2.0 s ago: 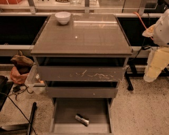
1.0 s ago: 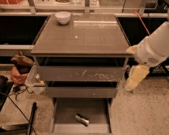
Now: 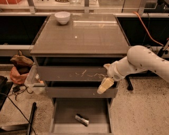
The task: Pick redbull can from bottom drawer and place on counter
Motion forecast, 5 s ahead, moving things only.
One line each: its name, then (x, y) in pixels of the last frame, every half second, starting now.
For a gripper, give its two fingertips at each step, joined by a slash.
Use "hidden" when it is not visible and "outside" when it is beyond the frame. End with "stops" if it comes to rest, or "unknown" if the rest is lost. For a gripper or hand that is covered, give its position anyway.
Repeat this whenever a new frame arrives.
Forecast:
robot gripper: (99, 93)/(104, 66) (98, 93)/(103, 66) (90, 100)/(97, 73) (82, 106)/(90, 81) (78, 106)/(87, 82) (78, 110)/(87, 87) (77, 122)/(87, 100) (77, 126)/(88, 106) (78, 128)/(88, 108) (77, 127)/(88, 108) (77, 126)/(88, 109)

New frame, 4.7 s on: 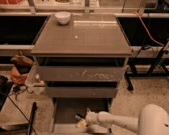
silver and blue Red Bull can: (82, 120) (82, 120) (82, 120) (82, 120) (82, 120) (81, 120) (83, 118) (84, 113) (85, 109) (82, 107) (77, 102)
robot gripper: (77, 126)/(88, 109) (77, 126)/(87, 109) (77, 126)/(87, 110) (77, 125)/(86, 112) (77, 123)/(83, 114) (78, 120)/(82, 115) (79, 118)/(82, 113) (81, 113)/(84, 108) (82, 110)/(85, 105) (79, 108)/(82, 102) (73, 104)/(77, 97)

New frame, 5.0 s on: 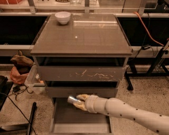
silver and blue Red Bull can: (77, 102) (77, 97) (76, 92) (76, 82) (76, 58) (79, 41) (81, 37) (82, 39) (81, 41) (80, 43) (80, 43)
robot gripper: (73, 104)/(77, 97) (73, 98)/(76, 91) (72, 93)/(75, 86) (71, 84)/(74, 76) (70, 60)/(73, 51) (73, 42)/(76, 34) (75, 37)/(78, 30) (76, 39)/(79, 32) (76, 41)/(78, 35) (75, 43)/(78, 37) (75, 44)/(78, 36)

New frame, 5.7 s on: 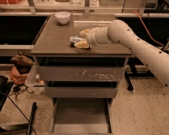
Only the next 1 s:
robot gripper: (75, 45)/(80, 33) (75, 52)/(86, 26) (75, 52)/(89, 24)

